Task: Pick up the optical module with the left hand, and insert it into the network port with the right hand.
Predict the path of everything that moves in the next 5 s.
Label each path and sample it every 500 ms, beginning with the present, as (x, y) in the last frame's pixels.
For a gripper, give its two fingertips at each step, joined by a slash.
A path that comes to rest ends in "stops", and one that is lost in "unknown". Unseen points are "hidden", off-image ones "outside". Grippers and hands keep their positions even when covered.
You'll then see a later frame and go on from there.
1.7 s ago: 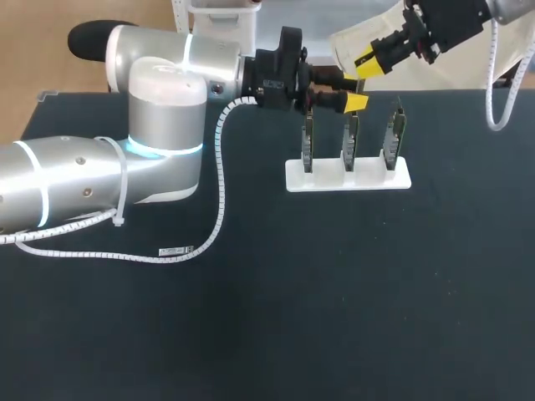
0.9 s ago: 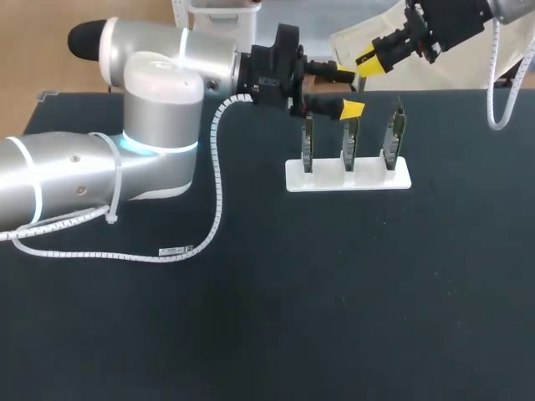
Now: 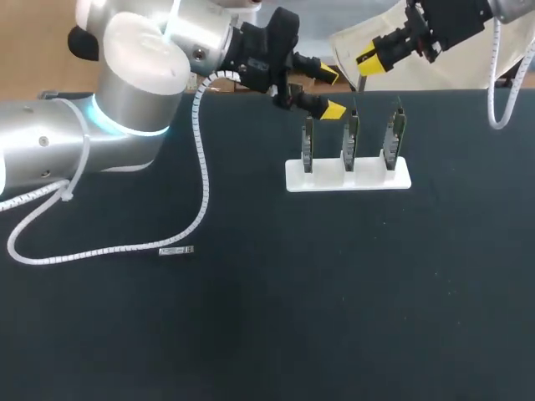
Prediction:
silver optical module: (364, 75) (362, 75) (361, 75) (361, 75) (359, 83) (357, 90) (355, 95) stops
robot's right gripper: (359, 69)/(358, 64) (358, 69)/(356, 64) (357, 69)/(356, 64) (357, 68)/(356, 64) (359, 74)/(357, 70) (354, 81)/(353, 76) (354, 88)/(353, 84) stops

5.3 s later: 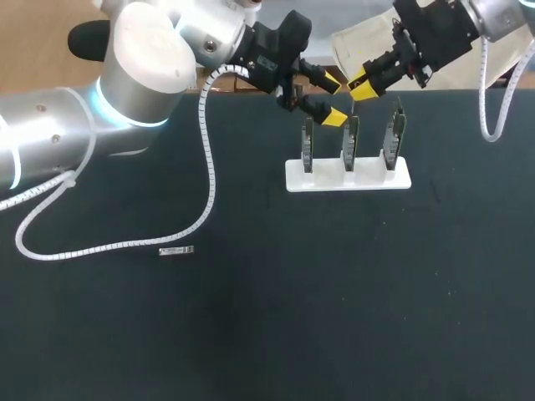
robot's right gripper: (352, 94)/(351, 88) (353, 91)/(351, 86) (353, 95)/(351, 89) (352, 97)/(351, 92) (351, 100)/(350, 95) (354, 109)/(348, 85) (359, 107)/(351, 75) (378, 94)/(370, 63) (378, 80)/(373, 62) (363, 75)/(363, 75) (355, 82)/(355, 81)

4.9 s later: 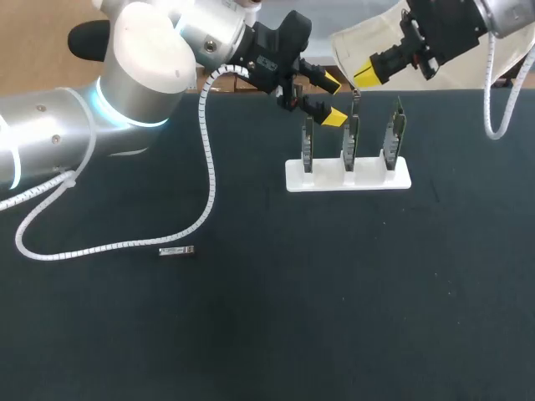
silver optical module: (355, 105) (355, 106) (355, 109) (354, 113) (354, 116) stops
robot's right gripper: (356, 81)/(356, 81) (353, 84)/(353, 84) (352, 88)/(351, 88) (351, 94)/(351, 94) (351, 99)/(350, 98) (350, 101)/(350, 100) (349, 103)/(349, 102) (349, 103)/(349, 103) (350, 105)/(350, 105) (347, 95)/(347, 95) (386, 70)/(386, 70)

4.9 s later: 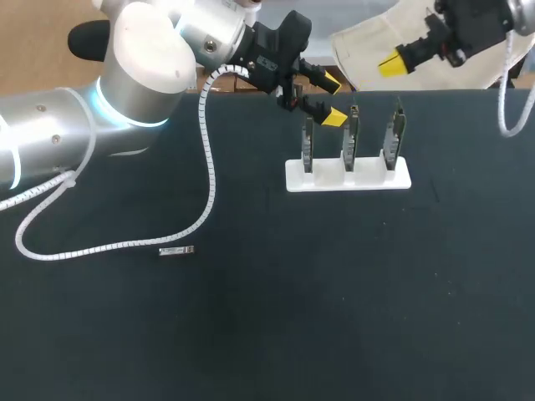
robot's left gripper: (337, 90)/(342, 119) (337, 90)/(342, 119) (337, 90)/(342, 119) (337, 90)/(342, 119) (337, 90)/(342, 119) (337, 90)/(342, 119) (337, 90)/(342, 119) (328, 53)/(333, 87) (262, 52)/(266, 94) (179, 105)/(184, 151) (160, 133)/(167, 179)
robot's right gripper: (379, 71)/(379, 71) (414, 82)/(414, 82) (423, 100)/(423, 100) (422, 104)/(422, 103) (422, 104)/(420, 101) (429, 112)/(413, 93) stops

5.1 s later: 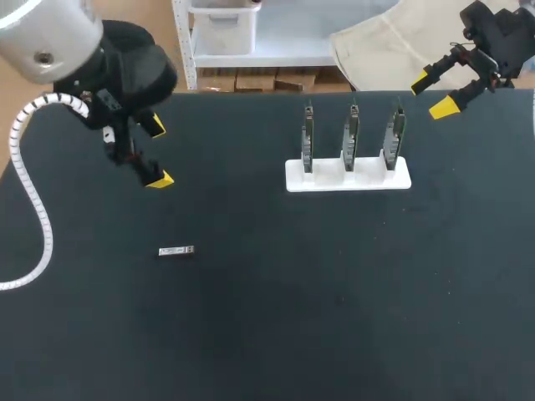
robot's left gripper: (159, 134)/(165, 180) (183, 151)/(182, 202) (163, 207)/(166, 256) (159, 224)/(161, 270) (150, 239)/(154, 283) (152, 237)/(157, 279) (164, 242)/(165, 284) (164, 241)/(166, 282) (161, 241)/(163, 282) (160, 237)/(163, 278) (163, 237)/(165, 277)

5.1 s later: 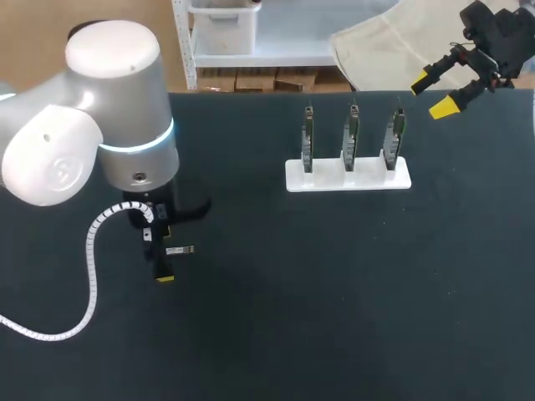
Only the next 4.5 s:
silver optical module: (176, 251) (176, 251) (176, 251) (176, 251) (178, 254) (188, 210) (179, 193) (180, 189) (234, 119) (289, 48)
robot's left gripper: (163, 237)/(166, 277) (164, 238)/(167, 278) (165, 241)/(168, 280) (165, 244)/(168, 276) (165, 259)/(165, 264) (177, 215)/(178, 221) (166, 197)/(168, 203) (167, 194)/(168, 200) (216, 93)/(218, 100) (280, 53)/(282, 60)

